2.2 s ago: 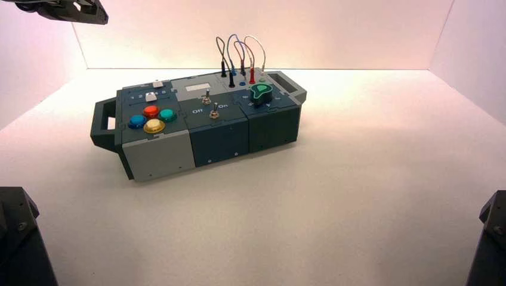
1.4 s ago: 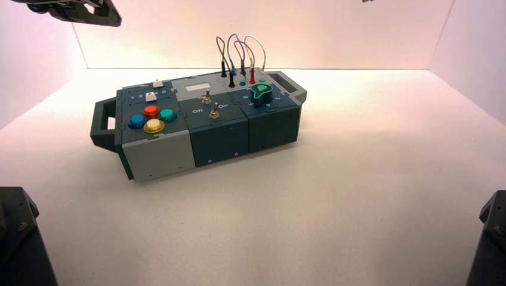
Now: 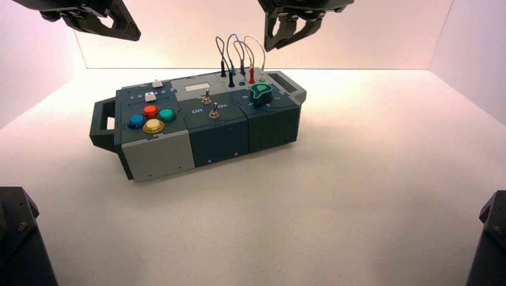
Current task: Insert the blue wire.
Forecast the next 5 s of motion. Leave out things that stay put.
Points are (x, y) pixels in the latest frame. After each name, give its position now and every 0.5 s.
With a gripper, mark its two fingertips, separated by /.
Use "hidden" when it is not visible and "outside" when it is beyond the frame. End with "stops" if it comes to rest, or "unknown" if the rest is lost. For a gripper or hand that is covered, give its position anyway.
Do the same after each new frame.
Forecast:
robot's right gripper: (265, 45)/(291, 40) (254, 42)/(278, 40) (246, 55)/(267, 52) (235, 48)/(260, 40) (228, 58)/(254, 49) (228, 62)/(260, 50) (226, 63)/(256, 49) (230, 64)/(256, 51) (241, 62)/(245, 59) (246, 60)/(247, 60) (247, 46)/(247, 46)

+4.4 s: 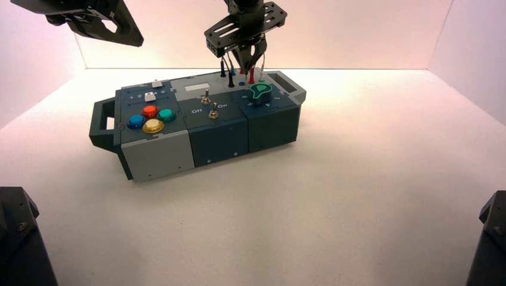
robot's left gripper: (133, 37)/(133, 37) (132, 36)/(132, 36) (131, 33)/(131, 33) (130, 30)/(130, 30) (128, 25)/(129, 25) stops
robot's right gripper: (245, 60)/(246, 60) (247, 48)/(247, 48) (238, 43)/(238, 43) (242, 47)/(243, 47) (242, 54)/(243, 54) (243, 59)/(243, 59) (241, 61)/(241, 61) (243, 63)/(243, 63) (241, 63)/(241, 63) stops

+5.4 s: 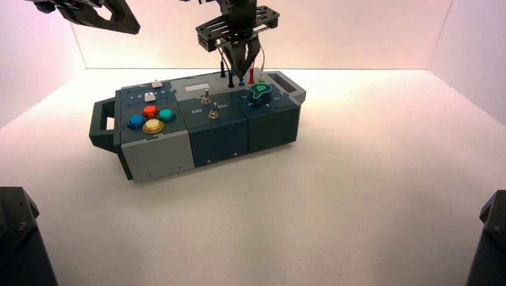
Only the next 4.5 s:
robot's right gripper: (244, 69)/(244, 69) (245, 71)/(245, 71) (246, 73)/(246, 73) (246, 75)/(246, 74) (243, 82)/(262, 73) (258, 79)/(278, 69) (250, 68)/(271, 60) (241, 60)/(264, 54) (233, 60)/(257, 56) (237, 53)/(260, 50)

